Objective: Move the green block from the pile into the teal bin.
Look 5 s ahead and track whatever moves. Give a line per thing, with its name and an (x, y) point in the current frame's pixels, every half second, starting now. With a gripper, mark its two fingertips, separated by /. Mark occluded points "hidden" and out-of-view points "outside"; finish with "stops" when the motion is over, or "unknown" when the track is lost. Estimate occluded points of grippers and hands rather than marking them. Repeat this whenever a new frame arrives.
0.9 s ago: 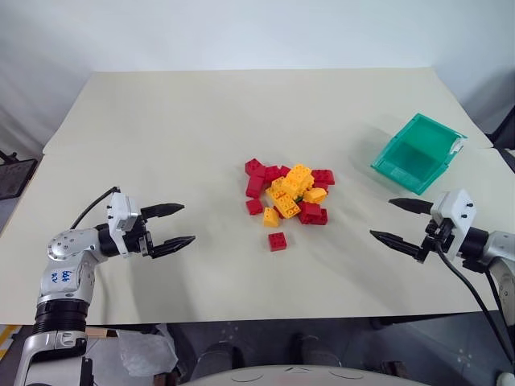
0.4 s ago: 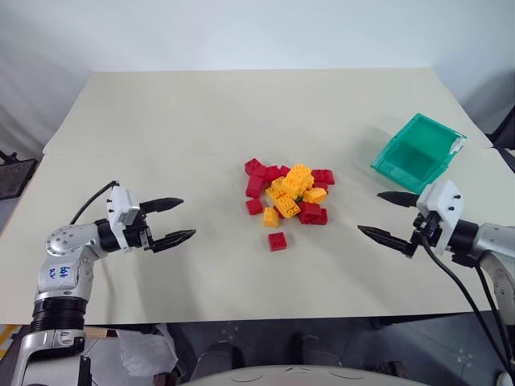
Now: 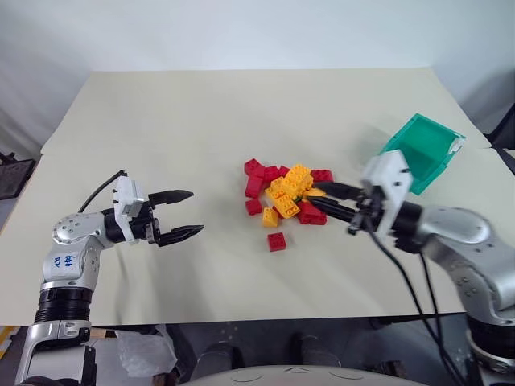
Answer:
green block: (298, 198) hidden hidden (308, 179) (310, 179) (311, 179) (309, 181) (307, 183) (309, 183) (311, 178) (308, 177)
joined red and yellow block: (300, 175) (295, 173) (311, 147) (316, 125) (317, 125) (318, 125) (317, 125) stops
long yellow block: (303, 182) (299, 180) (322, 157) (336, 142) hidden hidden hidden (336, 143) (337, 145) (336, 143) hidden
large yellow block: (292, 185) hidden hidden hidden hidden (368, 194) stops
small red block: (312, 210) hidden hidden (319, 206) (320, 206) (321, 205) (320, 205) (319, 205) (320, 207) (348, 230) (346, 230)
left gripper: (194, 194)/(204, 227) (202, 189)/(208, 224) (204, 189)/(210, 224) (206, 188)/(211, 223) (208, 186)/(214, 221) (211, 185)/(217, 220) (213, 184)/(219, 220) stops
right gripper: (312, 185)/(306, 198) (252, 216)/(249, 219) (287, 189)/(285, 193) (307, 172)/(305, 176) (312, 172)/(310, 180) (314, 167)/(309, 185) (308, 168)/(306, 185) (303, 168)/(304, 186) (298, 184)/(300, 194) (300, 175)/(298, 201) (301, 170)/(299, 194)

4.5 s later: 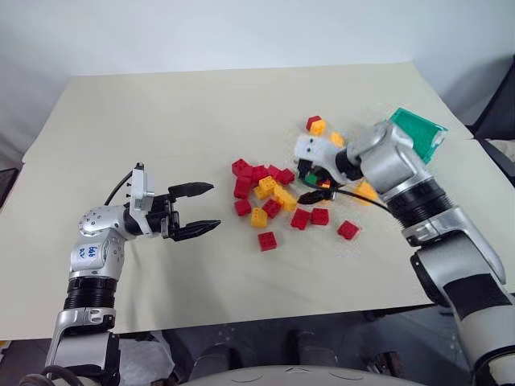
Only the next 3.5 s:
green block: (311, 178) (308, 177) (304, 177) (332, 149) (394, 132) (404, 145) (393, 152) (393, 154)
left gripper: (214, 186)/(221, 222) (214, 185)/(221, 221) (213, 185)/(221, 221) (229, 176)/(238, 212) (286, 148)/(301, 183) (311, 138)/(328, 171) (269, 162)/(283, 194) (230, 182)/(241, 213)
right gripper: (300, 175)/(298, 201) (301, 170)/(299, 194) (301, 165)/(300, 187) (337, 136)/(328, 156) (394, 123)/(389, 141) (399, 130)/(391, 150) (388, 141)/(370, 169) (376, 165)/(360, 197)

